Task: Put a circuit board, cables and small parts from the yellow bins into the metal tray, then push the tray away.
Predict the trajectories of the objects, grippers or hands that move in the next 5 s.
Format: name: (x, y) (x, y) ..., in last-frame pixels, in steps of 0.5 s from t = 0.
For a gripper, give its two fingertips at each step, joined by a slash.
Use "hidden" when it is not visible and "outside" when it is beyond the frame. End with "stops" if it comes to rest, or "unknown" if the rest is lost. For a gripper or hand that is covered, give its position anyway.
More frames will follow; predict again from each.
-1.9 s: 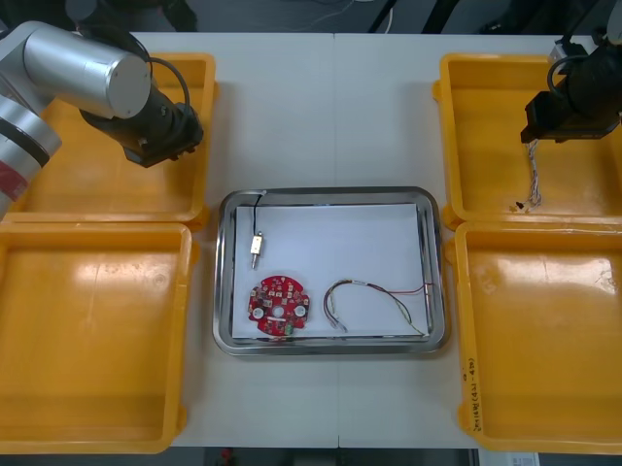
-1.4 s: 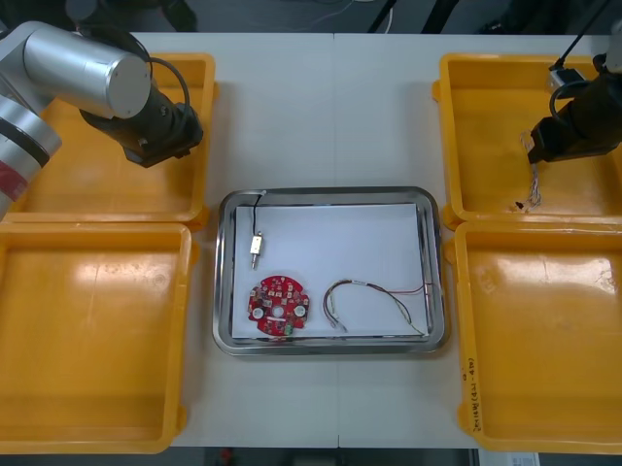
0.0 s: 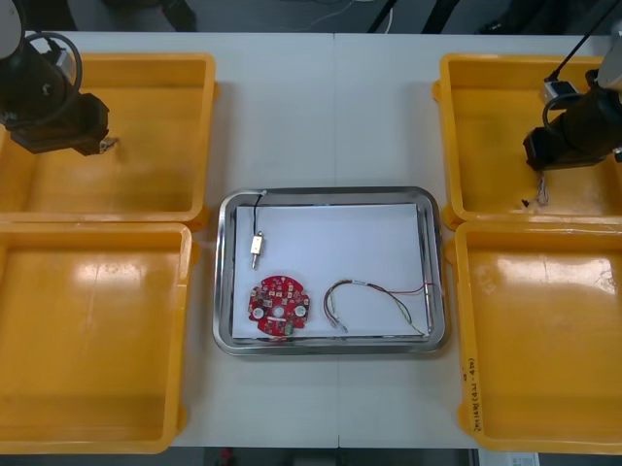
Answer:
thin grey cable: (535, 168) (528, 149) (520, 130) (512, 112) (444, 167) (376, 223) hidden hidden (361, 239) stops
small metal part with black wire: (103, 147) (106, 153) (108, 159) (111, 165) (111, 165) (111, 165) (111, 165) (111, 165) (110, 165) (107, 164) (105, 163)
robot's left gripper: (97, 153)/(95, 153) (110, 151)/(87, 155) (115, 150)/(84, 156) (112, 149)/(81, 155) (96, 155)/(67, 163) (118, 153)/(90, 156) (131, 156)/(104, 160) (130, 161)/(103, 164) (121, 154)/(113, 155) stops
robot's right gripper: (533, 169)/(534, 169) (563, 144)/(564, 144) (585, 102)/(585, 102) (506, 113)/(507, 113) (426, 192)/(426, 191) (373, 221)/(373, 220) (354, 222)/(353, 222) (351, 238)/(350, 238) (354, 240)/(353, 239) (355, 252)/(348, 226) (362, 250)/(356, 221)

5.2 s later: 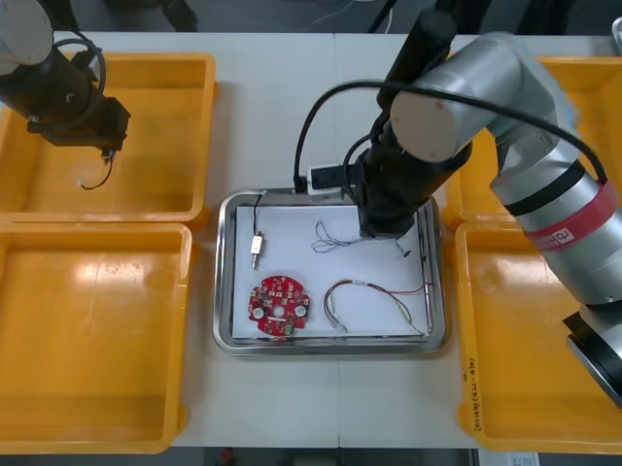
small metal part with black wire: (104, 162) (93, 154) (139, 170) (198, 191) (257, 213) (272, 225) (276, 234) (280, 244) stops
robot's left gripper: (120, 149)/(112, 149) (111, 140)/(103, 140) (138, 141)/(129, 143) (205, 150)/(196, 152) (269, 192)/(260, 195) (283, 218)/(274, 219) (289, 227)/(280, 229) (300, 226)/(270, 231) (303, 222)/(272, 226) (274, 200)/(240, 208) (195, 172)/(159, 181)
robot's right gripper: (364, 234)/(361, 204) (389, 172)/(398, 137) (471, 169)/(498, 143) (560, 177)/(598, 171) (596, 221)/outside (601, 239)/outside (596, 255)/outside (590, 258)/outside (590, 256)/outside (578, 256)/(614, 255) (548, 245)/(581, 235)

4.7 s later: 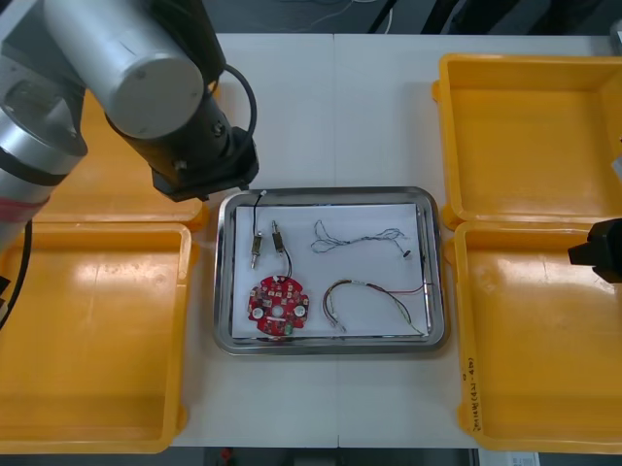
robot's left gripper: (245, 188)/(211, 198) (166, 166)/(130, 173) (103, 190)/(68, 201) (69, 224)/(31, 231) (49, 258)/(10, 266) (57, 267)/(19, 272) stops
robot's right gripper: (570, 257)/(606, 253) (513, 244)/(542, 229) (434, 270)/(455, 243) (377, 305)/(386, 269) (352, 343)/(352, 306) (347, 366)/(345, 330) (335, 374)/(334, 339) (331, 374)/(330, 340) (330, 371)/(328, 338) (329, 356)/(329, 346) (329, 354)/(329, 343)

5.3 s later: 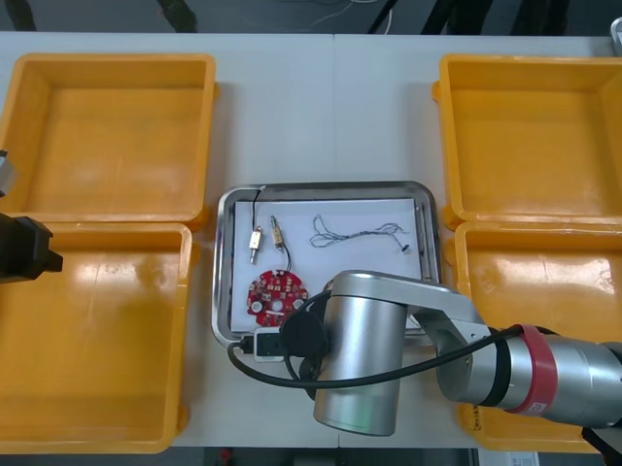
thin grey cable: (358, 234) (350, 206) (356, 182) (362, 159) (366, 137) (362, 118) (358, 103) (355, 94) (356, 83) (357, 80) (356, 78)
small metal part with black wire: (280, 240) (274, 217) (281, 192) (289, 167) (294, 143) (291, 122) (288, 107) (286, 98) (287, 86) stops
metal tray: (328, 265) (324, 236) (330, 210) (336, 183) (340, 159) (336, 138) (331, 121) (328, 110) (329, 99) stops
robot's right gripper: (328, 347)/(328, 336) (325, 314)/(325, 304) (337, 282)/(337, 273) (346, 250)/(346, 242) (344, 222)/(344, 215) (341, 200)/(341, 192) (332, 179)/(332, 173) (328, 169)/(328, 162) (329, 153)/(329, 146) (329, 157)/(330, 140) (331, 167)/(332, 136)

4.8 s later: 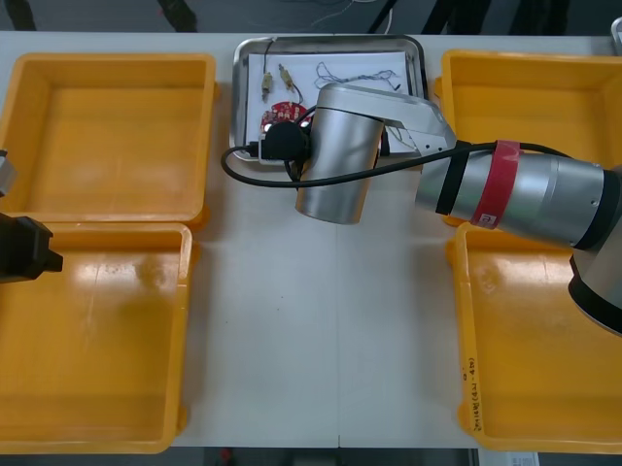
robot's right gripper: (328, 165)/(330, 135) (330, 180)/(330, 148) (336, 211)/(338, 176) (327, 232)/(346, 196) (371, 206)/(405, 190) (470, 192)/(504, 193) (558, 221)/(595, 227) (578, 244)/(616, 252) (582, 249)/(620, 258) (595, 252)/outside (590, 257)/outside

